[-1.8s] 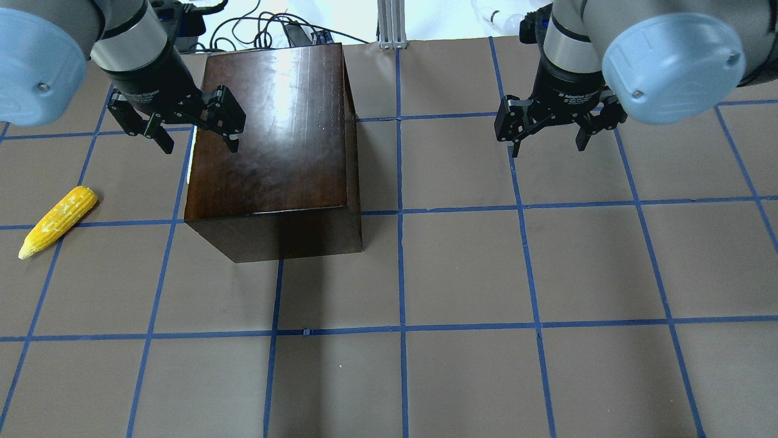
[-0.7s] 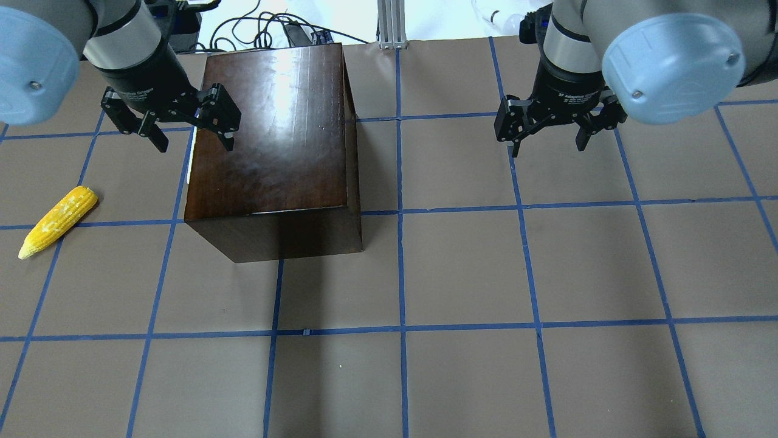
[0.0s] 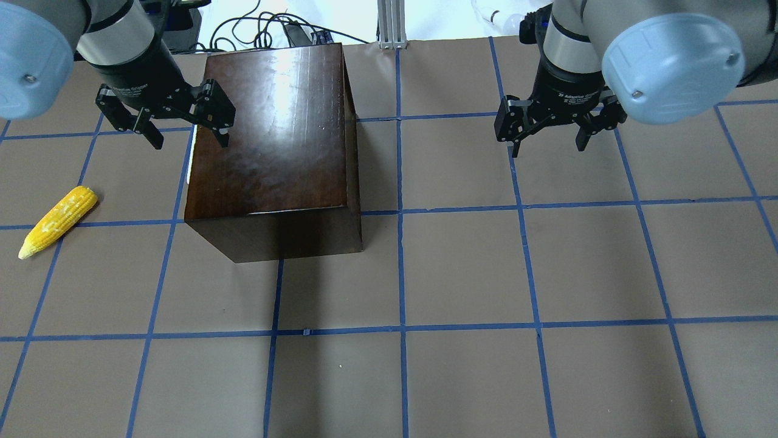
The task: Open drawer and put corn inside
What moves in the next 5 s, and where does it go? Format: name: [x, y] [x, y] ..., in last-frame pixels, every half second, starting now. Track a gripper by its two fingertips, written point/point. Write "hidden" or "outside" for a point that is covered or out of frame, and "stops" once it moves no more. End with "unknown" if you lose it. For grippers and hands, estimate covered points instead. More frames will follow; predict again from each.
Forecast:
robot's left gripper: [165, 145]/[225, 142] [124, 122]/[185, 116] [76, 113]/[131, 106] [91, 120]/[135, 113] [138, 136]/[173, 125] [155, 149]/[187, 138] [166, 153]/[196, 141] [176, 158]/[204, 146] [182, 165]/[210, 154] stops

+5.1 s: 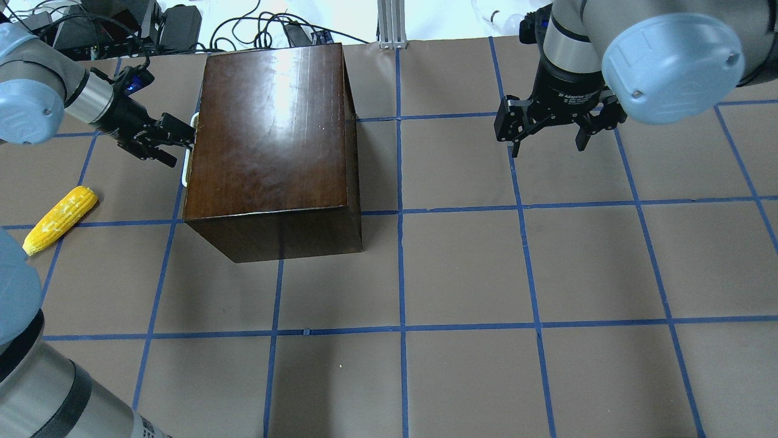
wooden drawer with white handle: [249, 153] [238, 154] [228, 155] [218, 156] [209, 157] [199, 157] [190, 158] [185, 158] stops
robot's left gripper: [177, 163]/[204, 154] [164, 164]/[192, 159] [151, 162]/[179, 157] [142, 159]/[170, 154] [131, 163]/[158, 159] [124, 159]/[150, 155] [113, 159]/[139, 156] [106, 156]/[131, 155] [88, 153]/[114, 152] [42, 149]/[72, 151] [21, 167]/[46, 178]

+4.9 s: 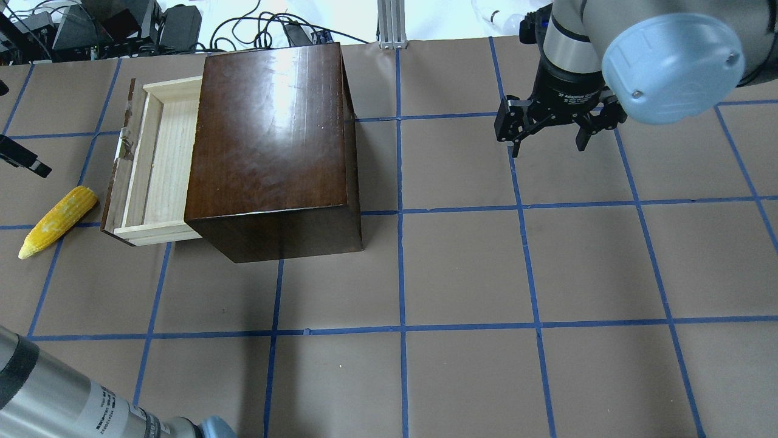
yellow corn cob: [60, 221] [60, 221] [59, 221] [46, 199] [33, 178] [20, 156] [40, 123] [66, 98] [107, 102] [136, 122] [156, 145]
robot's left gripper: [21, 164]/[47, 174] [34, 188]/[55, 207] [44, 207]/[62, 228] [51, 220]/[64, 235] [39, 209]/[49, 217] [15, 166]/[29, 172] [17, 126]/[30, 128] [70, 105]/[84, 106] [114, 118]/[128, 116] [141, 137]/[154, 136] [160, 159]/[173, 158]

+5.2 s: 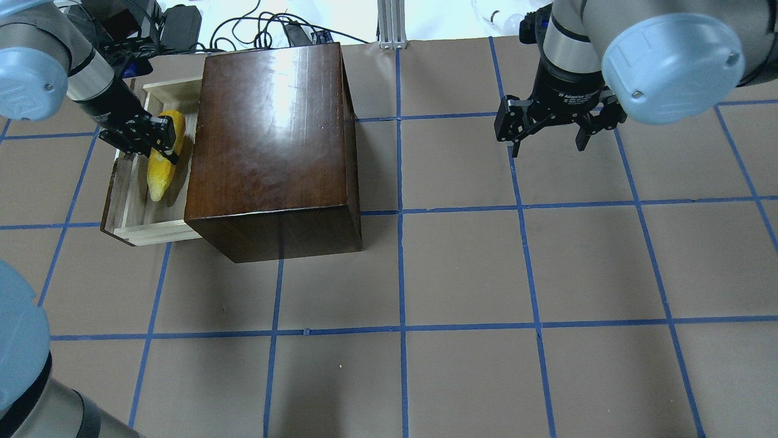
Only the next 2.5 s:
robot's left gripper: [163, 163]/[176, 162] [162, 164]/[183, 161] [143, 143]/[184, 138] [135, 113]/[180, 107] [180, 108]/[231, 105] [218, 118]/[274, 118]

